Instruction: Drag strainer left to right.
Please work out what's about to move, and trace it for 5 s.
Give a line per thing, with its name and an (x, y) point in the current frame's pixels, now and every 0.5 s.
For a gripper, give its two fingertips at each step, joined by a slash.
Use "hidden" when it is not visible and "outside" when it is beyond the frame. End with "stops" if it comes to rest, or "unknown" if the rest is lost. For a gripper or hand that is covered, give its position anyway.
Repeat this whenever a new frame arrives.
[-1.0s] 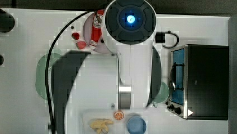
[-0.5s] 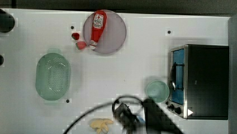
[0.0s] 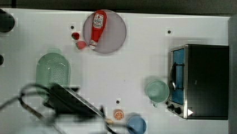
green oval strainer: (53, 76) (53, 76) (53, 76) (53, 77) (55, 77) (59, 77) (68, 79) (82, 78) (94, 78) (105, 78) (115, 77)
gripper: (100, 115)/(75, 95) (67, 101)/(53, 87) (50, 100)/(43, 83) (57, 94)/(54, 79) (69, 88)/(68, 73) (72, 87)/(71, 72) (81, 89)/(81, 74) (93, 87)/(93, 72) (106, 88)/(107, 74) (115, 88)/(116, 73) (124, 87)/(124, 72)

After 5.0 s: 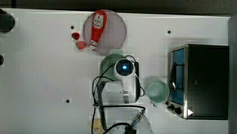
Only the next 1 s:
green oval strainer: (116, 77) (125, 77) (129, 77)
gripper: (125, 87)/(125, 73) (135, 86)/(136, 72) (138, 91)/(135, 76)

